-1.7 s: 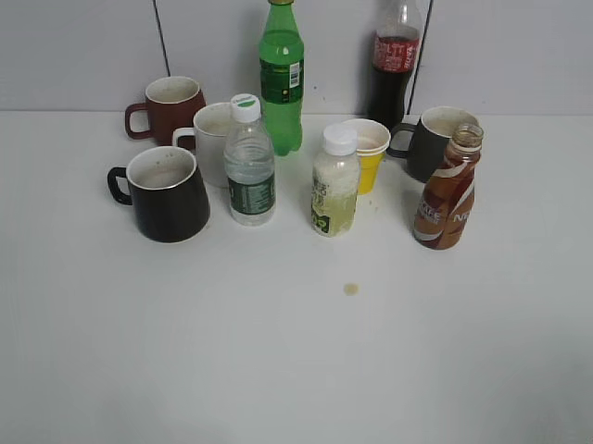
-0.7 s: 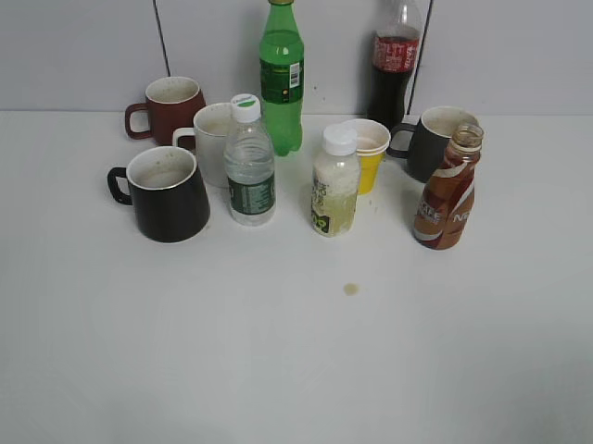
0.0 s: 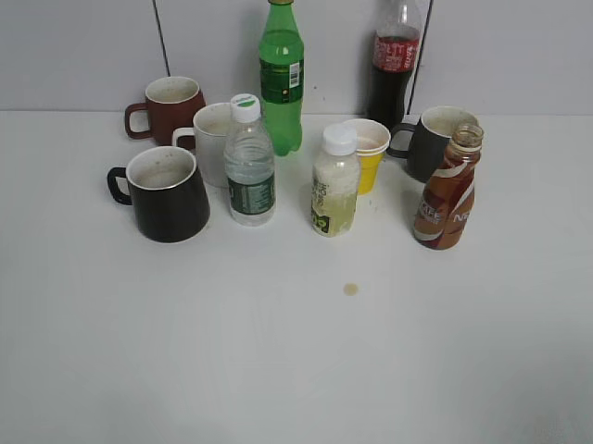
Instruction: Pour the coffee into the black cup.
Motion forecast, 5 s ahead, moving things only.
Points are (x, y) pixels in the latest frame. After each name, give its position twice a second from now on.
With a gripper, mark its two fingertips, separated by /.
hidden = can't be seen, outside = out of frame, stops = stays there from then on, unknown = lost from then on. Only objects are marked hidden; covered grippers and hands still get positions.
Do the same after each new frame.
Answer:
robot's left gripper: outside outside outside outside/(15, 134) (62, 199)/(95, 205) (80, 188)/(111, 195) (100, 178)/(127, 186) (119, 165)/(142, 173) (145, 156)/(149, 158) (134, 156)/(137, 158) (133, 164)/(136, 165)
robot's right gripper: outside outside outside (574, 89)/outside (525, 167)/(586, 160) (502, 208)/(560, 199) (494, 207)/(551, 196) (493, 209)/(549, 198) (464, 248)/(515, 235) (431, 241)/(478, 228) (412, 207)/(453, 196)

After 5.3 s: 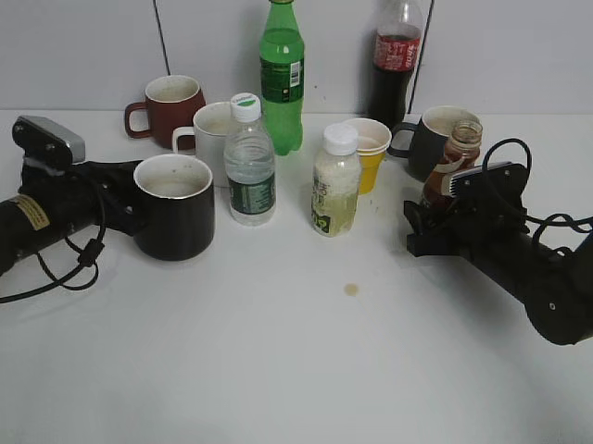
black mug with white interior: (170, 206) (240, 244) (287, 270) (281, 270) (274, 266) (274, 259) (277, 253) (281, 247) (286, 245) (287, 247) (288, 252)
brown coffee bottle: (448, 185) (453, 187) (456, 188) (451, 190) (442, 187) (426, 173) (405, 154) (385, 135) (372, 125) (369, 123) (367, 127)
robot's left gripper: (144, 169)/(147, 171) (236, 198)/(238, 201) (269, 212)/(271, 214) (268, 212)/(271, 214) (254, 217)/(257, 219) (243, 198)/(246, 200) (243, 184)/(246, 187) (251, 190)/(253, 192) (266, 185)/(269, 188) (268, 187)/(270, 190) (270, 190)/(273, 192)
robot's right gripper: (411, 209)/(446, 199) (418, 222)/(454, 208) (413, 222)/(449, 202) (412, 223)/(447, 203) (401, 222)/(435, 198) (392, 178)/(425, 148) (353, 160)/(378, 119) (365, 147)/(385, 103) (367, 133)/(384, 88) (375, 122)/(390, 76) (378, 121)/(388, 76)

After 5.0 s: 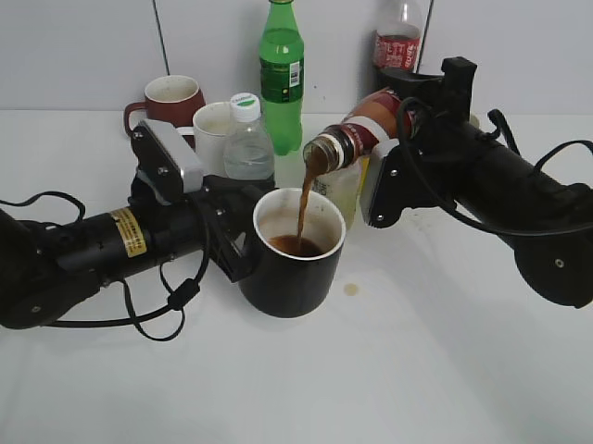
black mug with white interior: (288, 252) (288, 252) (288, 253) (288, 253) (288, 252) (281, 243) (256, 219) (210, 196) (191, 198) (173, 200) (163, 207)
brown coffee bottle: (367, 127) (366, 130) (365, 130) (366, 129) (374, 122) (396, 113) (417, 119) (453, 152) (459, 161) (464, 171) (466, 174)
robot's left gripper: (270, 190)/(273, 192) (270, 190)/(273, 193) (270, 190)/(273, 193) (270, 191)/(273, 193) (270, 191)/(273, 194) (260, 182)/(263, 184) (229, 167)/(232, 169) (171, 147)/(174, 149) (126, 143)/(130, 144) (125, 179)/(128, 179) (119, 189)/(127, 190)
robot's right gripper: (377, 121)/(389, 76) (379, 120)/(387, 76) (381, 119)/(387, 75) (383, 118)/(390, 74) (380, 120)/(395, 75) (383, 138)/(415, 102) (392, 151)/(432, 131) (418, 197)/(461, 189) (429, 209)/(472, 203) (425, 203)/(468, 197) (425, 203)/(468, 197)

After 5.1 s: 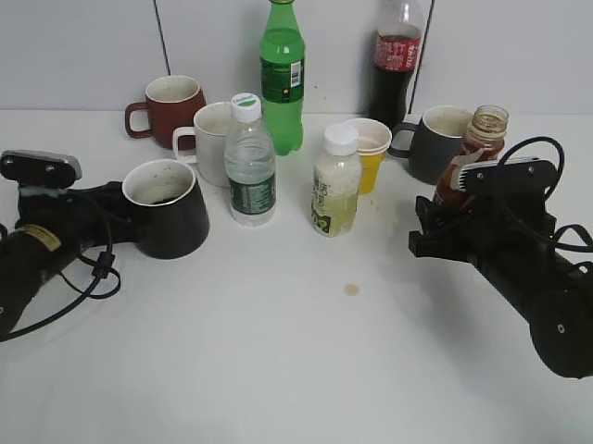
brown coffee bottle: (466, 174) (458, 174) (440, 197) stops
robot's left gripper: (116, 192)/(127, 193) (98, 197)/(119, 199) (93, 204)/(114, 206) (76, 212)/(108, 216) (50, 212)/(86, 212) outside/(5, 201) outside outside stops
robot's right gripper: (425, 203)/(468, 197) (417, 202)/(458, 197) (406, 219)/(445, 213) (409, 232)/(455, 222) (420, 249)/(469, 240) (449, 252)/(503, 237) outside outside stops

